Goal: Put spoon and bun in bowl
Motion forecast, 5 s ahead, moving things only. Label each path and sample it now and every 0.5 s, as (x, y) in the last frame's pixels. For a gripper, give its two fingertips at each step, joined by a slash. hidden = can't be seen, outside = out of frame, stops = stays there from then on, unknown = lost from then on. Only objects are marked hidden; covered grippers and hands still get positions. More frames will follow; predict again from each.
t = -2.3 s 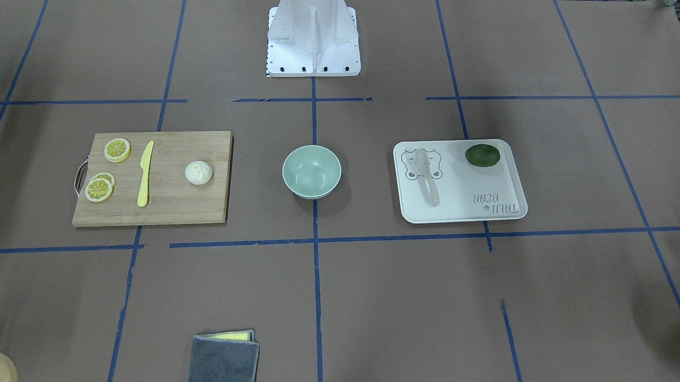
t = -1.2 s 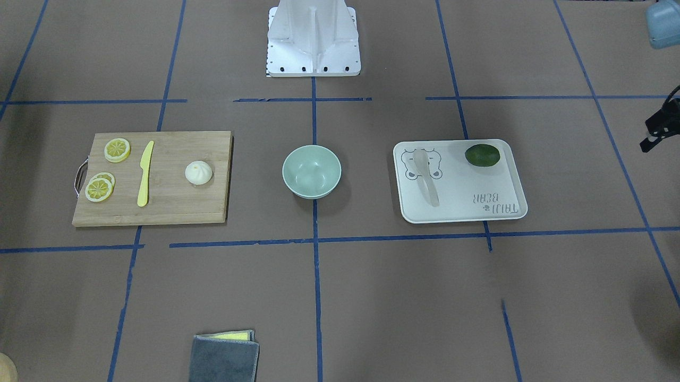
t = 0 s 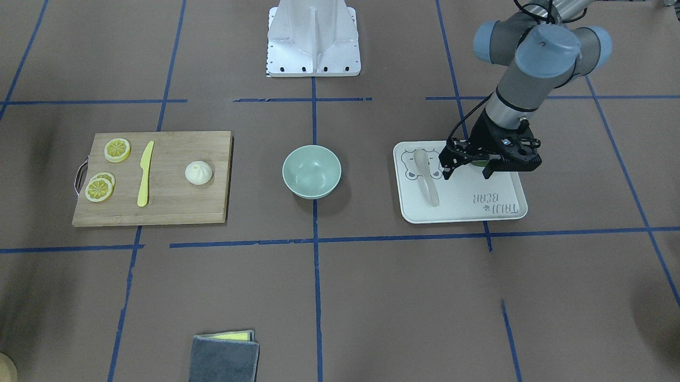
white spoon: (427, 175) (427, 175) (427, 175) (427, 175) (427, 175) (435, 175) (439, 174) (407, 171) (391, 171) (374, 171) (357, 175)
robot's left gripper: (484, 177)/(447, 178) (457, 182)/(422, 185) (450, 184)/(419, 187) (447, 185)/(419, 187) (438, 186)/(421, 187) (432, 185)/(425, 185) (447, 184)/(441, 184) (410, 179)/(404, 180) (382, 175)/(375, 177) (376, 176)/(369, 177) (363, 175)/(356, 177)
robot's right gripper: outside (56, 182)/(15, 182) (92, 177)/(52, 178) (101, 176)/(61, 178) (104, 177)/(64, 178) (109, 177)/(69, 178) (144, 178)/(104, 178) (190, 172)/(152, 173) (209, 168)/(172, 170) (211, 174)/(178, 175) (200, 174)/(193, 174)

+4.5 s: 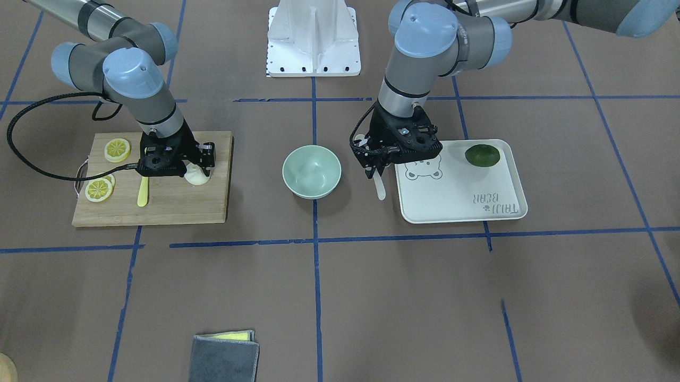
white spoon: (374, 171) (357, 175) (340, 179) (324, 183) (319, 183) (315, 184) (315, 184) (315, 184) (317, 183) stops
white round bun: (198, 172) (195, 169) (193, 166) (192, 163) (217, 162) (243, 160) (271, 164) (300, 167) (307, 169) (304, 171) (302, 174)
robot's left gripper: (376, 176)/(369, 177) (362, 175)/(355, 177) (334, 179)/(327, 181) (326, 188)/(320, 190) (343, 182)/(316, 187) (402, 182)/(361, 188) (473, 191)/(427, 191) (545, 202)/(493, 198) (644, 206)/(583, 200) outside/(644, 196) outside/(673, 186)
robot's right gripper: (210, 174)/(179, 175) (200, 174)/(193, 174) (195, 164)/(189, 164) (194, 163)/(190, 163) (205, 162)/(200, 162) (245, 159)/(240, 160) (289, 162)/(285, 162) (312, 164)/(305, 164) (329, 163)/(298, 163) (335, 161)/(296, 161) (322, 167)/(282, 167)

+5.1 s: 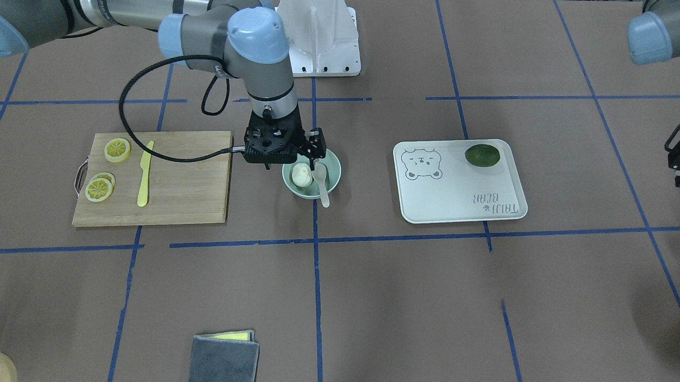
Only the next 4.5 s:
robot's left gripper: outside/(679, 184) outside outside outside outside outside outside stops
robot's right gripper: (310, 169)/(269, 168) (209, 174)/(162, 178) (64, 176)/(12, 183) outside outside outside stops

